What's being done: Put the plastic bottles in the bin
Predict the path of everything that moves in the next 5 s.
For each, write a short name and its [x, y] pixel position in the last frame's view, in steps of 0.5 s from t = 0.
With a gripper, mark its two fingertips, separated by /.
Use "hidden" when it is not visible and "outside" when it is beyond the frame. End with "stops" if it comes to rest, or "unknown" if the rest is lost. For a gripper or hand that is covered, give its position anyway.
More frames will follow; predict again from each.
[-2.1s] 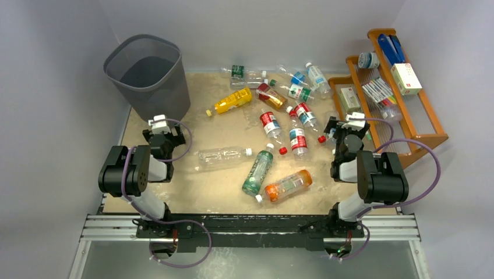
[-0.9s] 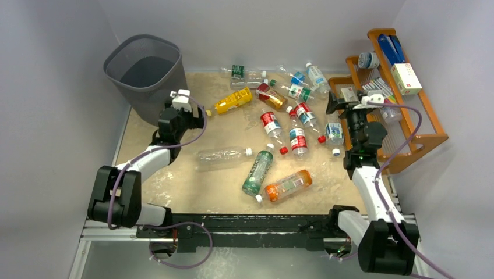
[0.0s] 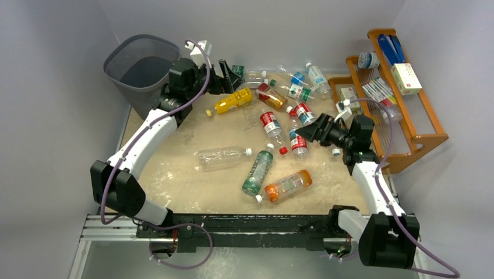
clear bottle with red and blue label: [298, 139] [298, 139] [298, 139] [298, 139] [298, 139] [297, 138] [289, 120] [265, 114] [244, 124] [235, 120] [226, 104]
robot's left gripper: [225, 79]/[243, 79] [222, 108]/[239, 104] [216, 123]/[233, 118] [223, 135]/[238, 128] [224, 137]/[239, 130] [223, 136]/[238, 128] [228, 129]/[241, 121] [236, 123]/[247, 115] [234, 121]/[245, 113] [236, 119]/[242, 114] [219, 95]/[227, 90]
robot's right gripper: [296, 130]/[308, 133] [296, 140]/[309, 142] [300, 144]/[314, 147] [298, 135]/[316, 138] [295, 140]/[312, 142] [292, 144]/[305, 146] [293, 132]/[305, 133] [263, 130]/[274, 127] [246, 137]/[256, 132] [241, 139]/[252, 134] [249, 133]/[270, 126]

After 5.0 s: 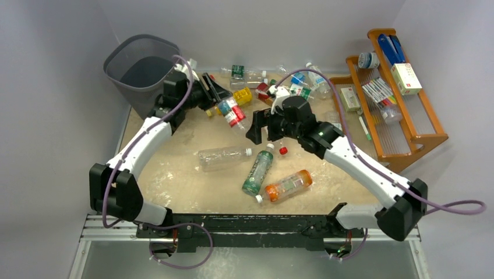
clear bottle with red and blue label: [229, 108] [177, 60] [139, 52] [151, 79] [162, 94] stops
clear bottle with red label and red cap: [272, 129] [272, 129] [272, 129] [272, 129] [274, 129] [275, 125] [275, 118] [275, 111] [260, 117] [241, 127] [219, 126]
robot's left gripper: [223, 99]/[231, 94] [164, 52]/[170, 43] [123, 47]/[127, 36] [123, 63]/[130, 45] [119, 68]/[129, 49] [170, 89]/[186, 76] [177, 103]/[194, 90] [174, 120]/[193, 109] [184, 132]/[200, 121] [189, 128]/[201, 117] [190, 131]/[199, 121]
robot's right gripper: [247, 134]/[267, 127] [256, 135]/[277, 130] [271, 126]/[293, 125] [273, 127]/[293, 127] [270, 135]/[288, 133] [273, 134]/[283, 133] [273, 125]/[284, 123] [273, 123]/[283, 120] [270, 122]/[280, 119] [237, 150]/[245, 145] [219, 139]/[228, 135]

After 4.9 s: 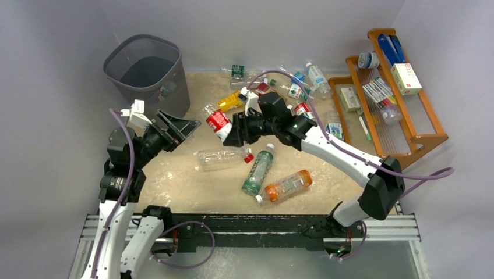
clear bottle with red label and red cap: [225, 130] [199, 109] [195, 103] [199, 109] [187, 95] [164, 66] [133, 58] [142, 75] [152, 89] stops
robot's left gripper: [189, 131]/[199, 121] [188, 120]/[198, 108] [186, 105]/[194, 92] [191, 106]/[197, 97] [182, 94]/[190, 84] [160, 61]/[168, 49] [99, 51]/[102, 36] [110, 71]/[116, 50] [100, 53]/[111, 31] [153, 110]/[167, 96] [186, 134]/[205, 126]
robot's right gripper: [225, 143]/[233, 139] [201, 124]/[211, 121] [194, 118]/[204, 115] [203, 128]/[212, 123] [214, 137]/[228, 126] [260, 162]/[272, 149] [263, 167]/[276, 156] [255, 166]/[269, 156] [265, 156]/[285, 154] [256, 141]/[277, 146] [257, 142]/[277, 150]

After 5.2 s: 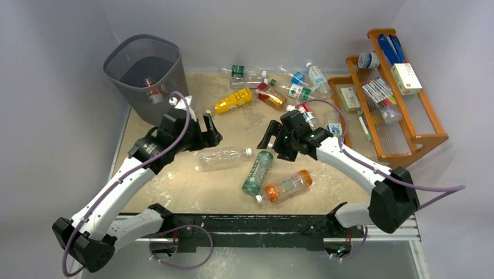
green bottle with white cap: [259, 171] [259, 171] [256, 170] [254, 169] [256, 165] [259, 151] [258, 141] [253, 134] [226, 96] [187, 61] [162, 63]
clear unlabelled bottle with white cap: [223, 158] [223, 158] [223, 158] [223, 157] [222, 158] [223, 164] [226, 174] [229, 180] [230, 187] stops
robot's left gripper: [200, 140]/[221, 136] [219, 152]/[241, 151] [217, 150]/[239, 149] [218, 150]/[240, 149] [220, 150]/[242, 149] [240, 154]/[260, 157] [250, 160]/[266, 163] [245, 155]/[261, 159] [214, 125]/[231, 124] [184, 76]/[202, 71] [143, 65]/[156, 55]
robot's right gripper: [259, 147]/[278, 156] [258, 151]/[276, 159] [256, 150]/[271, 156] [252, 152]/[266, 156] [256, 152]/[269, 155] [259, 125]/[272, 129] [260, 125]/[273, 129] [260, 124]/[280, 131] [274, 132]/[295, 140] [274, 144]/[295, 152] [273, 152]/[293, 159]

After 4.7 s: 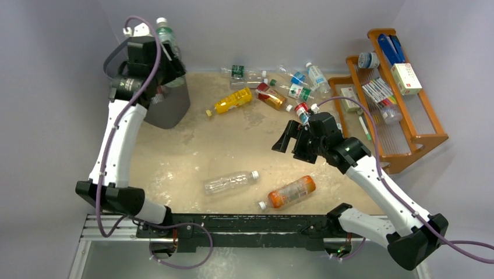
green bottle with white cap: [170, 52] [156, 70] [154, 77] [155, 81] [155, 85] stops
orange bottle with white cap: [289, 193] [289, 193] [289, 193] [289, 193] [289, 193] [292, 194] [293, 186] [288, 162] [274, 144] [262, 139] [254, 138]
robot's left gripper: [167, 72]/[183, 65] [136, 63]/[154, 48] [134, 70]/[152, 55] [184, 99]/[206, 93] [201, 122]/[222, 120] [201, 122]/[222, 121] [203, 126]/[224, 126] [214, 135]/[233, 137] [229, 139]/[248, 142] [238, 142]/[257, 146] [243, 146]/[257, 150]
robot's right gripper: [274, 147]/[294, 155] [272, 154]/[291, 161] [277, 156]/[296, 167] [296, 171]/[313, 190] [293, 183]/[311, 201] [293, 184]/[309, 199] [298, 179]/[306, 186] [297, 146]/[306, 154] [280, 126]/[290, 133] [256, 125]/[267, 129] [254, 122]/[264, 127]

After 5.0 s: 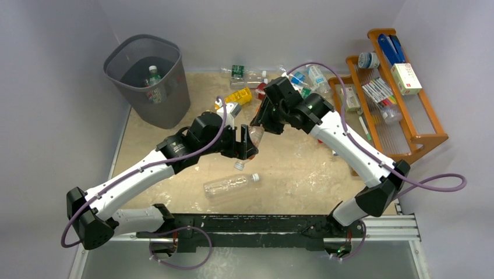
orange bottle with white cap: [254, 138] [252, 137] [236, 103] [189, 59] [151, 49] [145, 75] [143, 83] hidden hidden hidden hidden
clear unlabelled bottle with white cap: [230, 186] [230, 186] [230, 186] [230, 186] [230, 186] [230, 186] [230, 186] [230, 186] [230, 187] [229, 199] [232, 188]
robot's left gripper: [242, 146]/[257, 150] [243, 146]/[255, 149] [228, 123]/[242, 125] [185, 74]/[201, 72] [145, 62]/[159, 56] [131, 70]/[150, 58] [133, 71]/[154, 59] [155, 96]/[177, 87] [158, 107]/[180, 99] stops
robot's right gripper: [254, 123]/[264, 127] [249, 121]/[269, 130] [274, 124]/[295, 135] [278, 147]/[298, 157] [277, 151]/[297, 162] [273, 152]/[292, 162] [266, 157]/[285, 169] [255, 165]/[272, 177] [244, 173]/[259, 183] [245, 178]/[253, 185] [243, 174]/[248, 177]

